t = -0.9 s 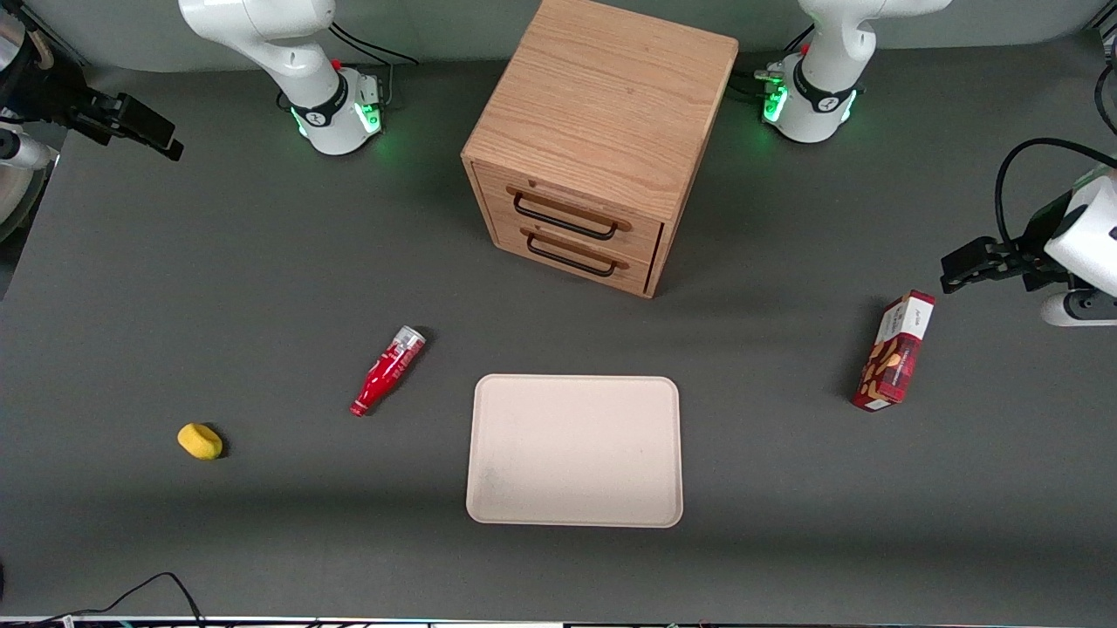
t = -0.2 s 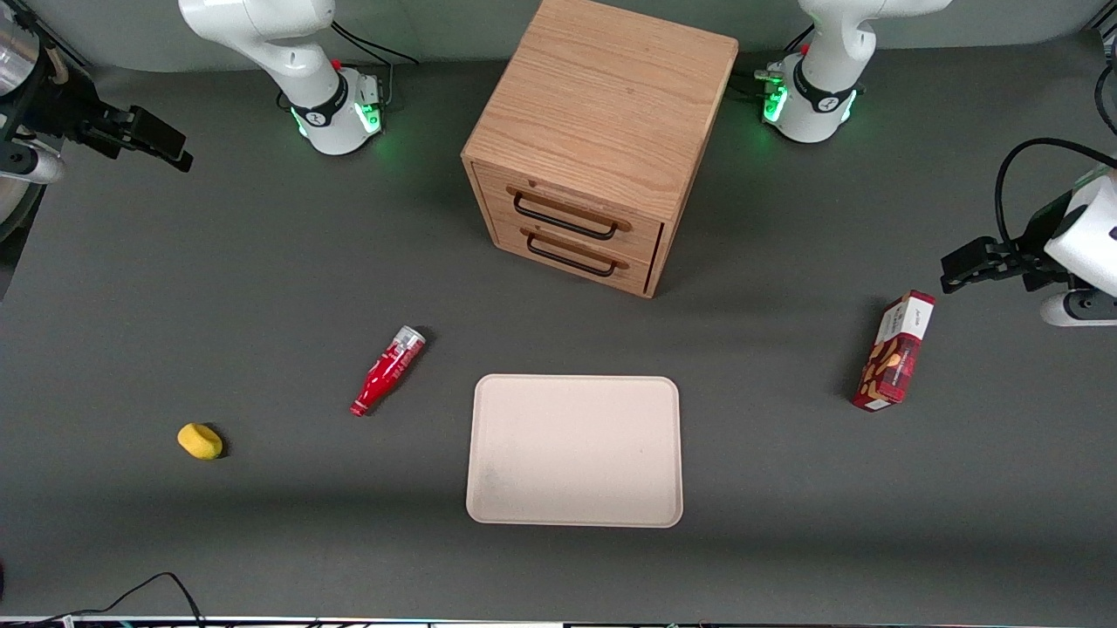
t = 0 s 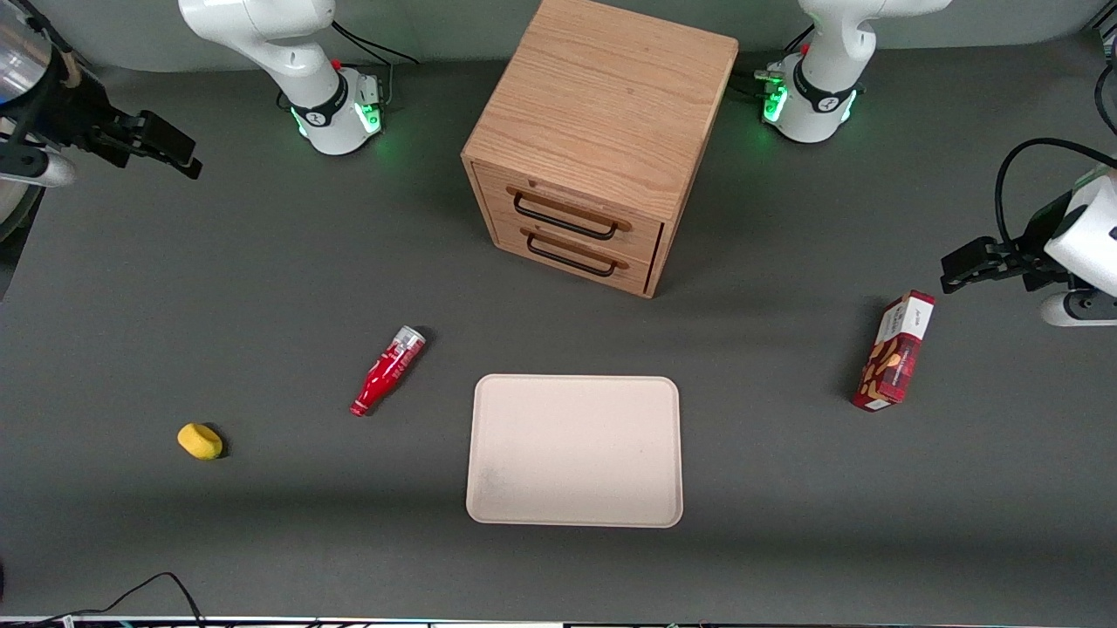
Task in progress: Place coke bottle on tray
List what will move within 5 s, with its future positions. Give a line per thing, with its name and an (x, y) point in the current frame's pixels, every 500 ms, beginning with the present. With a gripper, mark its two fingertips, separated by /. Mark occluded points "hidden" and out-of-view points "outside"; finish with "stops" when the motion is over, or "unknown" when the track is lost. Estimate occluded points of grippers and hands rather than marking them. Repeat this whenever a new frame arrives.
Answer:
red coke bottle: (389, 368) (389, 368) (389, 368) (389, 368) (389, 368) (389, 370) (335, 333) (292, 303) (364, 348) (436, 392) (489, 424)
gripper: (141, 166)/(206, 175) (284, 259)/(332, 290) (342, 331)/(380, 360) (363, 348)/(397, 376) (373, 358)/(404, 383) (382, 364)/(400, 381) (321, 339)/(349, 352) (276, 296)/(311, 300) (398, 345)/(430, 344) (466, 407)/(493, 410) (481, 425)/(507, 427)

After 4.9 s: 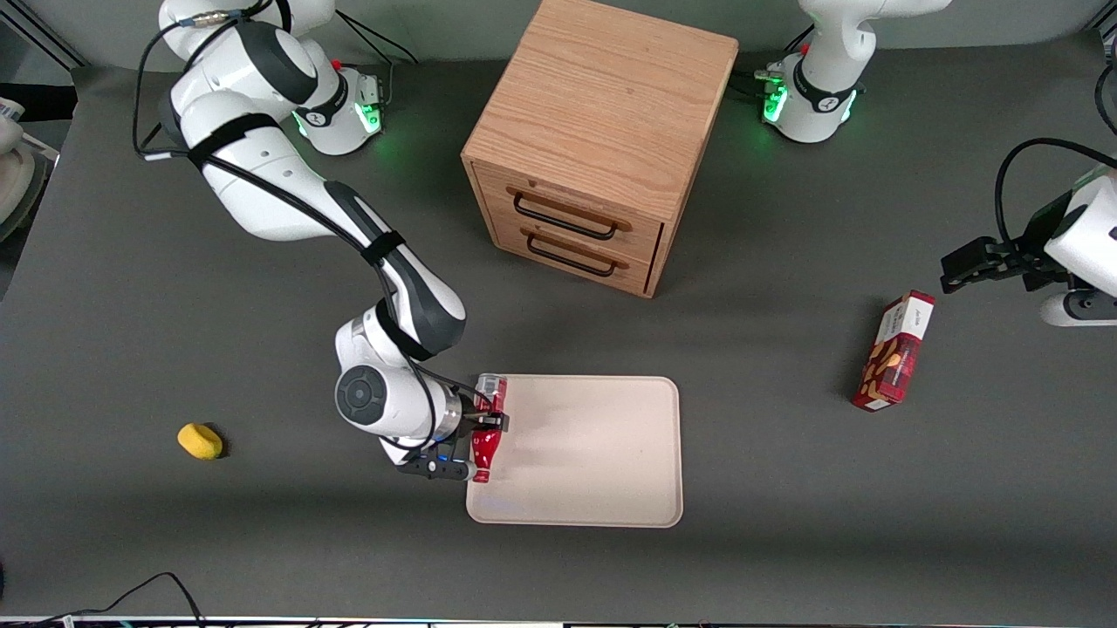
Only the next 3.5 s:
gripper: (478, 424)/(504, 426) (479, 428)/(510, 431) (470, 430)/(514, 433) (468, 430)/(512, 433) (467, 433)/(512, 435) (416, 412)/(470, 413) (221, 279)/(291, 291) (104, 187)/(169, 211)

